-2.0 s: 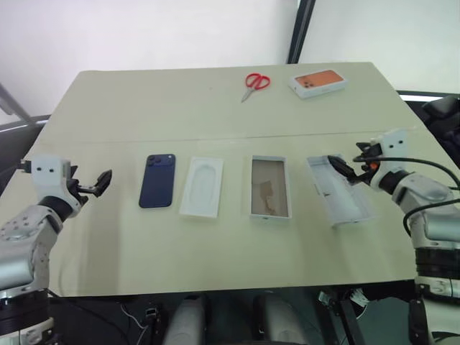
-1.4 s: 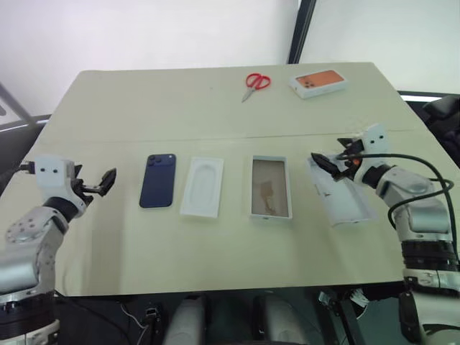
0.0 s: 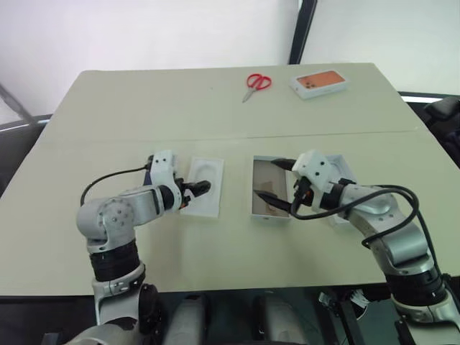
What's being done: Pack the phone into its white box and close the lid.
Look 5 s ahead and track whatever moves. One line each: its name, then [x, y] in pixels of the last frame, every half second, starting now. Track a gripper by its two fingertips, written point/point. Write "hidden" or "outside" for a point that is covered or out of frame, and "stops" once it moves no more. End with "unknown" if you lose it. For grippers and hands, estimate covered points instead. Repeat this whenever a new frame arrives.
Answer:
white insert tray: [203, 187] [204, 179] [224, 163] [238, 172] [253, 178] [271, 183] [278, 187] [273, 189] stops
left gripper: [211, 183]/[185, 185] [196, 177]/[190, 182] [210, 162]/[208, 165] [225, 167]/[223, 170] [240, 171]/[239, 174] [258, 175]/[257, 178] [266, 178]/[264, 180] [273, 169]/[260, 182] [223, 167]/[201, 166] [213, 202]/[194, 183] [219, 214]/[202, 193]
right gripper: [253, 190]/[270, 162] [254, 191]/[270, 162] [276, 183]/[294, 154] [295, 183]/[315, 155] [293, 184]/[313, 157] [290, 185]/[309, 158] [290, 185]/[310, 158] [290, 188]/[309, 162] [283, 177]/[289, 169] [277, 177]/[278, 174] [265, 176]/[267, 173]

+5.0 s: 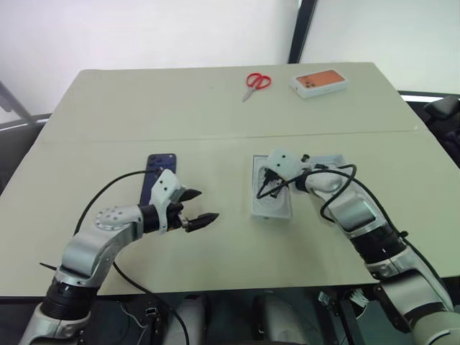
white insert tray: [271, 186] [272, 186] [272, 186] [272, 186] [272, 186] [269, 187] [259, 191] stops
white box base with brown interior: [271, 188] [271, 188] [271, 188] [271, 188] [271, 188] [269, 189] [259, 193] stops
right gripper: [265, 176]/[267, 173] [270, 170]/[271, 167] [269, 185]/[270, 183] [264, 180]/[265, 177] [277, 196]/[279, 194] [266, 199]/[268, 197] [248, 201]/[248, 199] [257, 199]/[258, 197] [257, 214]/[258, 205] [255, 237]/[257, 210] [259, 225]/[260, 221]

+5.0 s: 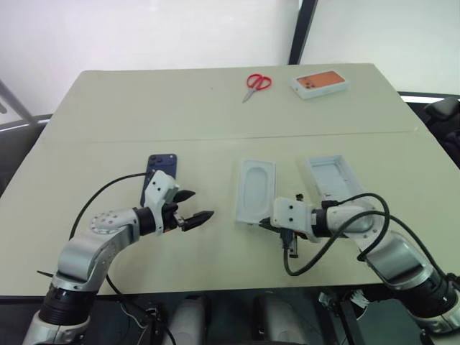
dark blue phone: [158, 180] [158, 180] [158, 180] [158, 180] [163, 180] [167, 179] [169, 178] [171, 175] [211, 167] [229, 171] [236, 176]
white insert tray: [257, 192] [268, 200] stops
white box base with brown interior: [257, 193] [269, 201] stops
left gripper: [214, 212]/[195, 193] [214, 212]/[195, 193] [192, 183]/[167, 174] [149, 167]/[138, 176] [163, 173]/[146, 183] [175, 176]/[156, 187] [172, 180]/[162, 185] [167, 178]/[164, 182] [206, 173]/[204, 177] [224, 176]/[222, 179] [231, 181]/[228, 184]
right gripper: [259, 225]/[260, 221] [276, 241]/[274, 225] [239, 196]/[247, 166] [208, 181]/[210, 178] [187, 185]/[188, 182] [181, 187]/[182, 185] [184, 188]/[184, 185] [188, 185]/[189, 182] [238, 182]/[239, 180] [263, 187]/[264, 185] [268, 190]/[269, 188]

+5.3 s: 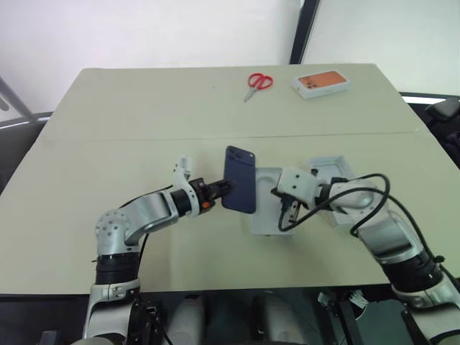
dark blue phone: [239, 180] [255, 190] [264, 197] [266, 200] [266, 200] [267, 200] [268, 200] [269, 201] [267, 201] [274, 201] [286, 202]
white box base with brown interior: [269, 201] [269, 201] [269, 201] [269, 201] [269, 201] [269, 201] [269, 201] [269, 201] [269, 201] [274, 202] [286, 204]
left gripper: [234, 184]/[232, 188] [251, 192]/[249, 196] [268, 194]/[254, 203] [262, 193]/[241, 202] [242, 190]/[224, 195] [226, 203]/[215, 208] [210, 217]/[207, 220] [210, 213]/[209, 216] [229, 203]/[229, 206] [254, 205]/[253, 207] [266, 206]/[265, 209]
right gripper: [271, 192]/[272, 190] [285, 176]/[287, 174] [291, 172]/[293, 170] [292, 171]/[293, 169] [286, 174]/[288, 172] [273, 184]/[274, 182] [260, 194]/[261, 192] [275, 190]/[276, 188] [301, 190]/[303, 188] [293, 199]/[294, 197] [306, 201]/[307, 199]

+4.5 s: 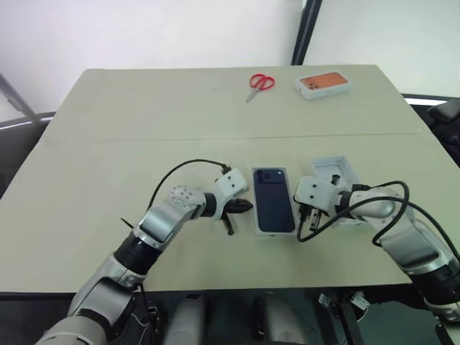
dark blue phone: [274, 201] [286, 202] [292, 203] [294, 203] [292, 202] stops
white box base with brown interior: [274, 202] [286, 204] [292, 204] [294, 204] [292, 204] stops
white box lid with blue phone picture: [344, 190] [347, 193] [349, 193] [349, 193] [347, 192] [329, 167] [281, 170] [249, 190] [262, 191] [270, 192] [273, 193]
left gripper: [254, 205]/[253, 207] [266, 206]/[265, 209] [270, 208]/[269, 210] [260, 204]/[259, 206] [256, 204]/[255, 206] [254, 203]/[253, 205] [239, 186]/[239, 188] [231, 188]/[230, 190] [254, 190]/[253, 193] [257, 182]/[256, 184] [235, 183]/[234, 185]
right gripper: [293, 199]/[294, 197] [306, 201]/[307, 199] [317, 202]/[320, 193] [316, 200]/[331, 188] [318, 198]/[330, 192] [313, 173]/[318, 173] [276, 175]/[280, 176] [241, 192]/[246, 193] [269, 179]/[277, 182] [292, 176]/[309, 165] [306, 175]/[312, 169]

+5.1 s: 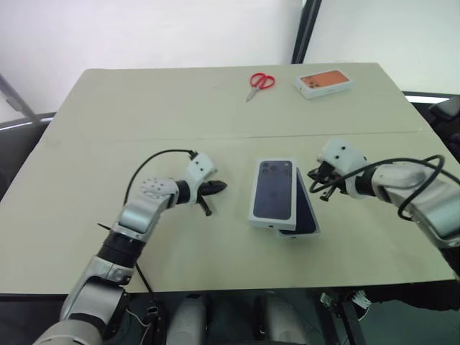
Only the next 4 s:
white box lid with blue phone picture: [274, 193] [281, 195] [287, 198] [293, 198] [294, 200] stops
left gripper: [227, 185]/[226, 187] [257, 194]/[257, 196] [264, 201]/[264, 203] [270, 199]/[269, 201] [270, 198]/[269, 200] [266, 183]/[265, 185] [242, 171]/[241, 173] [218, 159]/[217, 161] [184, 160]/[183, 162]
right gripper: [307, 175]/[309, 172] [300, 180]/[302, 178] [305, 188]/[307, 185] [312, 191]/[313, 189] [313, 194]/[315, 192] [321, 189]/[323, 187] [318, 176]/[319, 174] [314, 164]/[316, 162] [309, 155]/[310, 152]

